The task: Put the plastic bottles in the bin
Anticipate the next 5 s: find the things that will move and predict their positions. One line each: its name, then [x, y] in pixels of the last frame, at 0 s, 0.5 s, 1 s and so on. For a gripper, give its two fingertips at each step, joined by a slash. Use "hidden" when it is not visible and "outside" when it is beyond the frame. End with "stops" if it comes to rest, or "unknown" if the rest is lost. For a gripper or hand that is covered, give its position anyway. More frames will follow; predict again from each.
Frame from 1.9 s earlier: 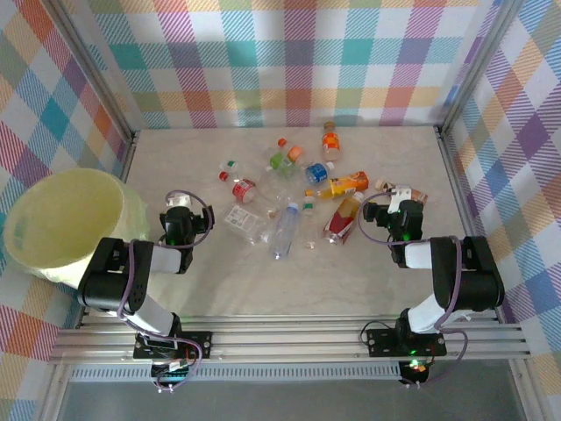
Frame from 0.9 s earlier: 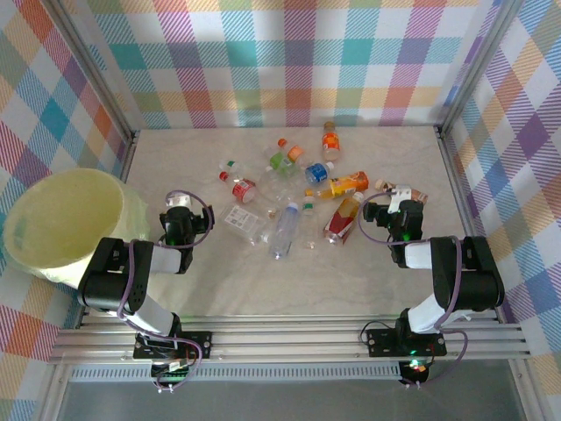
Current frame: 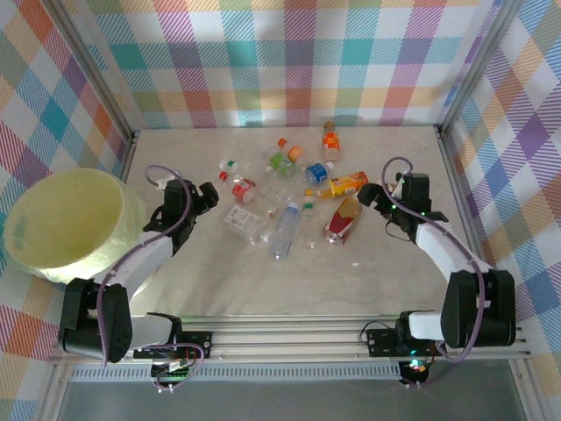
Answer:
red-label tea bottle: [344, 218] [344, 218] [346, 221] [342, 214] [327, 193] [312, 194] [297, 196] [268, 200] [167, 172] hidden [83, 212]
robot's left gripper: [180, 203]/[207, 189] [215, 221]/[238, 204] [226, 226]/[249, 210] [242, 225]/[264, 211] [273, 200]/[291, 188] [293, 189]/[314, 183] [299, 190]/[314, 186] [253, 187]/[272, 183] [135, 152]/[163, 144] [38, 176]/[65, 162] [62, 212]/[76, 192]
robot's right gripper: [362, 193]/[385, 207] [339, 214]/[363, 231] [328, 222]/[354, 237] [340, 233]/[358, 241] [317, 213]/[334, 212] [300, 219]/[312, 211] [297, 222]/[308, 215] [298, 212]/[319, 199] [320, 193]/[349, 188] [324, 192]/[355, 188] [328, 192]/[359, 188]

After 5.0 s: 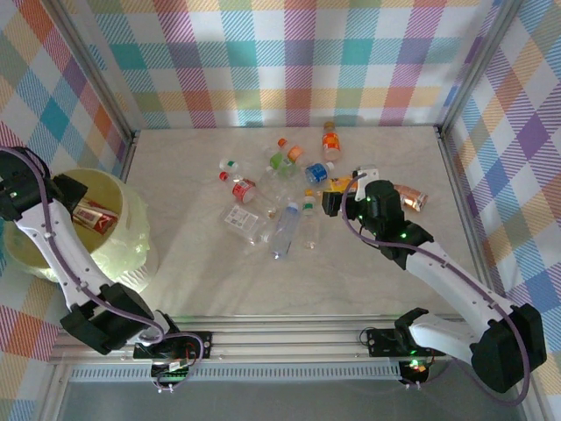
red-label tea bottle: [83, 212] [105, 202] [109, 208] [116, 217] [106, 229] hidden hidden hidden hidden hidden hidden
brown coffee bottle: [402, 194] [402, 194] [402, 194] [402, 194] [402, 194] [402, 194] [400, 195] [397, 196] [395, 195] [395, 187] [386, 179]
bin with yellow liner: [81, 231] [95, 223] [99, 221] stops
robot's left gripper: [61, 213]/[75, 193] [95, 207]/[102, 187] [108, 217]/[114, 193] [101, 217]/[111, 187] [92, 216]/[106, 182] [109, 187]/[122, 158] [135, 166]/[149, 147] [183, 165]/[202, 150] [205, 163]/[229, 152] [211, 163]/[235, 152] [224, 163]/[248, 155]
robot's right gripper: [328, 192]/[359, 188] [330, 195]/[361, 193] [332, 195]/[363, 194] [342, 196]/[373, 200] [354, 191]/[383, 200] [384, 190]/[413, 202] [387, 186]/[417, 184] [388, 201]/[413, 192] [391, 217]/[412, 211] [395, 212]/[411, 209] [384, 201]/[401, 201]

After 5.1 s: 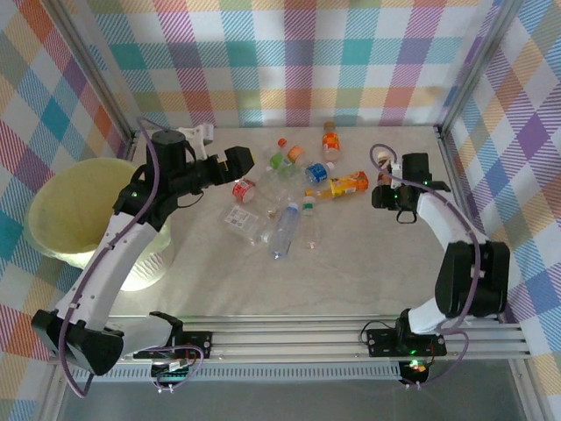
brown coffee bottle: [385, 178] [347, 179] [319, 181] [295, 183] [289, 180] [279, 180] [243, 182] hidden hidden hidden hidden
robot's left gripper: [228, 164]/[253, 157] [261, 172]/[284, 165] [286, 183]/[309, 177] [292, 180]/[310, 175] [297, 180]/[308, 177] [281, 179]/[293, 176] [222, 164]/[238, 160] [114, 157]/[134, 149] [57, 203]/[77, 192] [57, 222]/[75, 212] [67, 231]/[87, 220]
robot's right gripper: [377, 199]/[393, 200] [337, 197]/[348, 200] [301, 208]/[308, 209] [287, 211]/[292, 209] [284, 206]/[288, 204] [283, 207]/[294, 202] [307, 197]/[329, 183] [316, 192]/[343, 183] [315, 192]/[342, 185] stops

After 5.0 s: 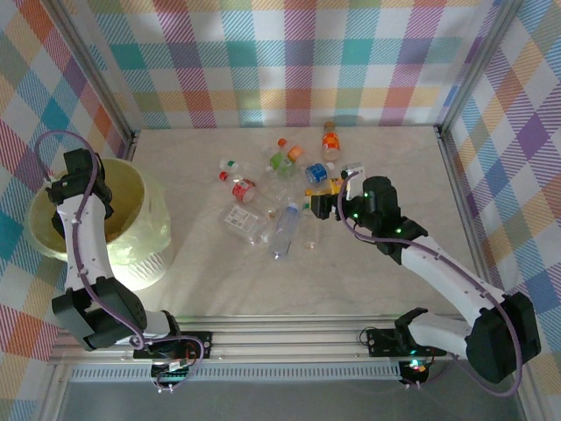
orange juice bottle with yellow cap: [339, 186] [339, 186] [339, 186] [339, 186] [339, 186] [339, 186] [340, 187] [346, 189] [352, 184] [336, 180] [313, 188]
blue-label clear bottle: [309, 177] [309, 177] [309, 177] [309, 177] [309, 177] [309, 177] [309, 178] [311, 181] [316, 186] stops
robot's left gripper: [67, 231]/[87, 220] [62, 234]/[89, 218] [64, 215]/[96, 191] [118, 182]/[140, 158] [187, 168]/[207, 157] [229, 172]/[252, 166] [238, 176]/[262, 171] [244, 180]/[269, 176] [253, 183]/[278, 179] [278, 190]/[302, 192] [299, 190]/[316, 196]
robot's right gripper: [313, 196]/[340, 188] [313, 197]/[340, 190] [319, 194]/[349, 195] [348, 190]/[373, 206] [354, 176]/[371, 200] [351, 169]/[362, 195] [353, 173]/[359, 195] [362, 176]/[367, 191] [367, 161]/[375, 174] [343, 153]/[350, 159] [313, 161]/[318, 162]

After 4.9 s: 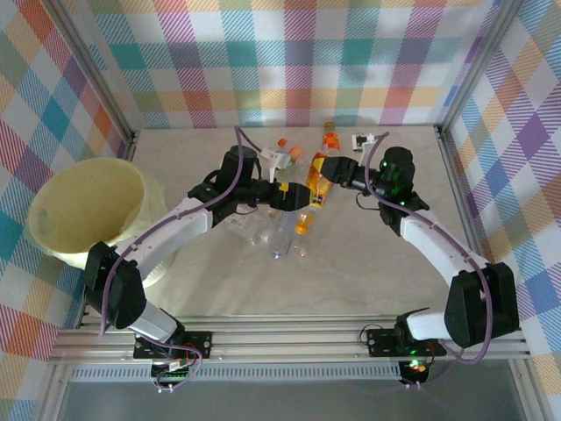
orange juice bottle with yellow cap: [315, 189] [306, 187] [304, 186] [298, 186] [260, 182] [189, 169] [118, 156] [105, 172] [111, 187] [122, 191] [131, 198]
robot's left gripper: [294, 191]/[313, 196] [309, 187]/[317, 193] [311, 185]/[317, 189] [299, 183]/[310, 186] [255, 179]/[270, 181] [194, 160]/[214, 160] [108, 157]/[132, 150] [71, 177]/[93, 165] [103, 197]/[123, 187] [111, 199]/[132, 187] [112, 199]/[137, 185]
robot's right gripper: [317, 162]/[323, 164] [305, 160]/[309, 159] [303, 157]/[308, 157] [302, 159]/[313, 159] [310, 170]/[328, 167] [311, 177]/[330, 172] [309, 180]/[328, 172] [309, 182]/[328, 173] [307, 180]/[326, 173] [306, 185]/[324, 179] [305, 187]/[323, 180]

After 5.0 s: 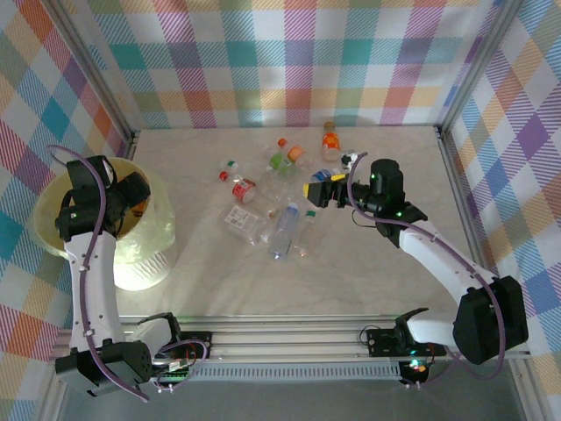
clear bottle with green neck band: [306, 231] [306, 231] [306, 231] [306, 231] [306, 231] [305, 230] [308, 229] [306, 212] [288, 198] [278, 196] [275, 195]
robot's left gripper: [112, 199]/[137, 185] [103, 194]/[132, 175] [131, 178]/[158, 158] [185, 171]/[209, 161] [213, 176]/[238, 167] [213, 176]/[239, 168] [217, 178]/[244, 170] [235, 181]/[261, 174] [261, 190]/[286, 185] [267, 192]/[290, 188] [271, 190]/[286, 187]
robot's right gripper: [305, 186]/[323, 180] [306, 185]/[327, 183] [315, 205]/[337, 217] [300, 236]/[326, 245] [296, 241]/[323, 247] [305, 243]/[327, 244] [308, 246]/[325, 244] [305, 227]/[322, 225] [285, 218]/[300, 213] [273, 211]/[285, 205] [270, 211]/[282, 204]

